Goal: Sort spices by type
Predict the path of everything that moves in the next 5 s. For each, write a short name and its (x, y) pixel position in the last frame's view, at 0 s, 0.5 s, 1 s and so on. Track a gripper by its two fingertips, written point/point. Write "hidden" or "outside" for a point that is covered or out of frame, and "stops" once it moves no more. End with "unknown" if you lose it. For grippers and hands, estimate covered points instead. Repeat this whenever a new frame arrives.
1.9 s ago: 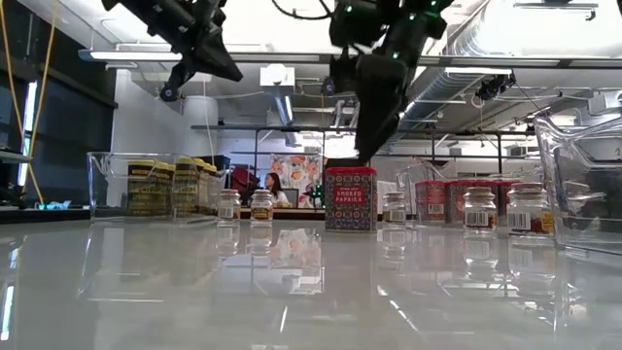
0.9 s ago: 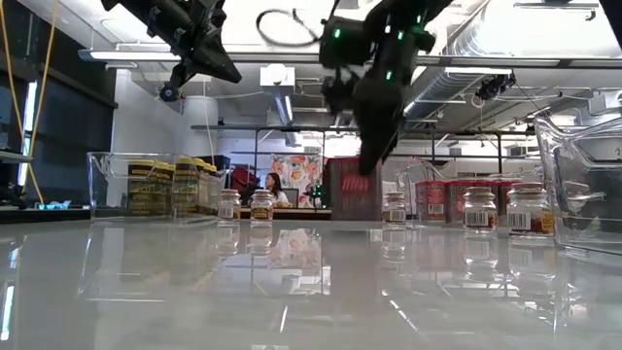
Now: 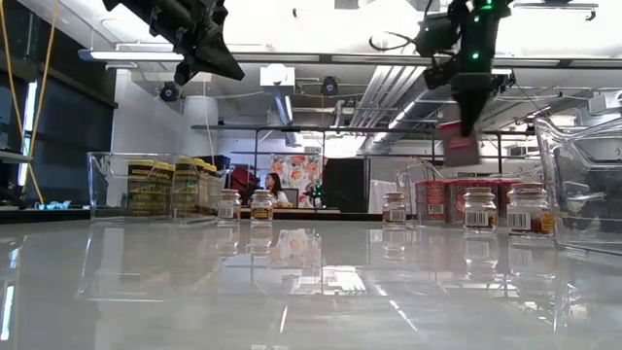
red smoked paprika tin: (459, 143) (445, 176) (438, 188) (436, 195) (437, 198) (437, 200) (434, 200) (433, 200) (469, 201) (504, 201) (512, 201)
robot's right gripper: (463, 137)/(465, 137) (454, 169)/(447, 170) (443, 185)/(437, 187) (443, 185)/(435, 188) (456, 167)/(446, 170) (442, 174)/(442, 174) (427, 168)/(427, 168) (420, 180)/(420, 180) (460, 182)/(460, 182) (493, 181)/(493, 181) (500, 179)/(500, 179)

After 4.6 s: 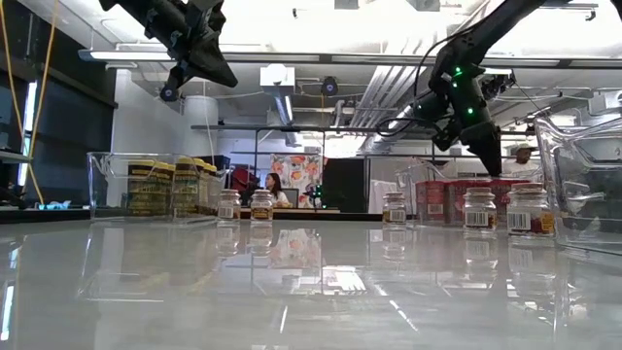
robot's right gripper: (496, 180)/(496, 180) (499, 179)/(499, 179) (505, 168)/(505, 168) (516, 177)/(516, 177) (509, 178)/(509, 178) (523, 177)/(523, 177) (528, 183)/(528, 183) (523, 183)/(523, 183) (509, 170)/(509, 170) (517, 177)/(517, 177) (535, 173)/(535, 173)

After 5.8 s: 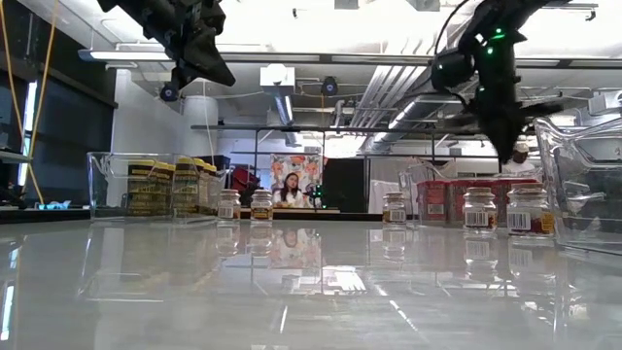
robot's left gripper: (234, 84)/(234, 84) (234, 84)/(234, 84) (234, 84)/(234, 84) (234, 84)/(234, 84) (234, 84)/(234, 84) (234, 85)/(234, 85) (217, 57)/(217, 57) outside outside outside (141, 149)/(141, 149)
robot's right gripper: (505, 165)/(505, 165) (484, 184)/(484, 184) (478, 178)/(478, 178) (462, 189)/(462, 189) (455, 185)/(455, 185) (445, 150)/(445, 150) (356, 96)/(356, 96) (362, 103)/(362, 103) (368, 109)/(368, 109) (374, 115)/(374, 115) (382, 77)/(382, 77)

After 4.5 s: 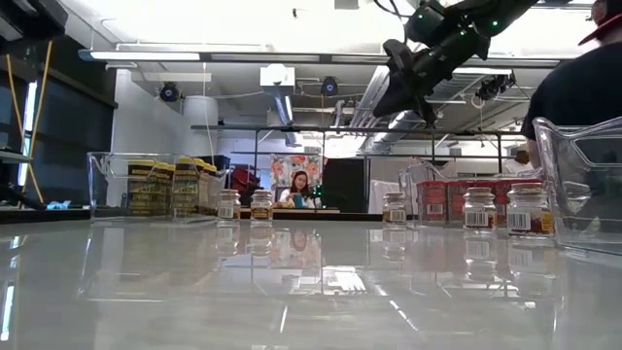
red smoked paprika tin: hidden (191, 190) (295, 197) (321, 199) (321, 199) (321, 199) (321, 199) (320, 199) (338, 124) (425, 117) (458, 153)
robot's left gripper: outside (141, 149)/(141, 149) (333, 145)/(333, 145) (299, 87)/(299, 87) outside outside (225, 3)/(225, 3) (228, 2)/(228, 2) outside outside outside
robot's right gripper: (374, 115)/(374, 115) (382, 77)/(382, 77) (408, 31)/(408, 31) (382, 37)/(383, 40) (316, 63)/(316, 93) (327, 154)/(312, 164) (334, 168)/(318, 174) (333, 186)/(324, 189) (332, 111)/(333, 120) (428, 95)/(432, 101) (464, 149)/(464, 149)

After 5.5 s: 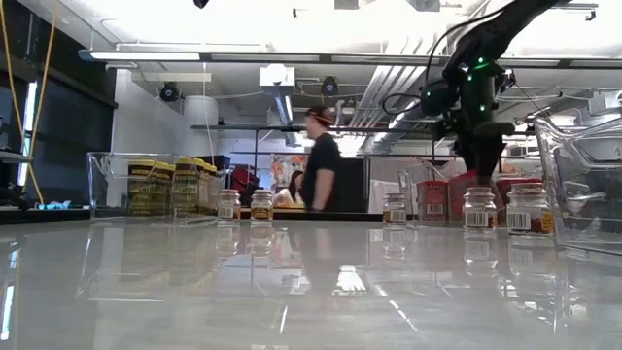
small glass spice jar: (530, 210) (530, 210) (530, 210) (530, 210) (530, 210) (530, 210) (530, 210) (530, 210) (530, 210) (523, 195) (566, 105)
robot's left gripper: outside outside (247, 3)/(247, 3) (245, 6)/(245, 6) (229, 1)/(229, 1) (237, 18)/(237, 18) (206, 94)/(206, 94) (212, 93)/(212, 93) (242, 88)/(242, 88) (244, 124)/(244, 124) (250, 123)/(250, 123)
robot's right gripper: (483, 184)/(475, 185) (486, 187)/(479, 186) (491, 187)/(481, 186) (467, 146)/(460, 147) (393, 101)/(408, 120) (430, 92)/(440, 113) (459, 87)/(478, 102) (494, 153)/(542, 164) (489, 212)/(540, 217) (506, 228)/(541, 229) (495, 101)/(500, 112)

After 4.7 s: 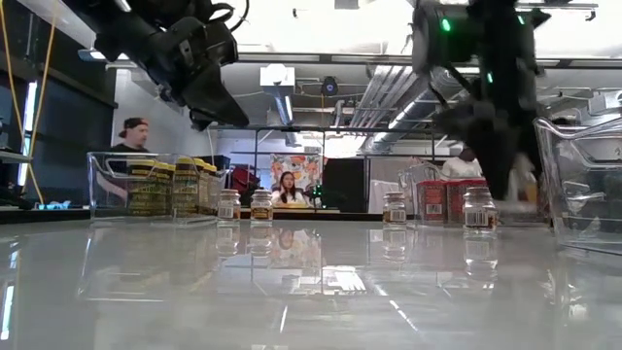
small glass spice jar: (518, 186) (599, 51) hidden hidden hidden hidden hidden hidden hidden hidden hidden
small glass spice jar: (479, 210) (479, 210) (479, 210) (479, 210) (479, 210) (479, 210) (479, 210) (477, 209) (477, 193) (483, 152) (488, 111)
robot's right gripper: (499, 200)/(523, 200) (607, 57)/(594, 74) outside outside outside (497, 114)/(516, 119) (453, 154)/(479, 160) (464, 189)/(489, 195) (456, 201)/(479, 208) (457, 201)/(475, 206) (486, 106)/(498, 114)

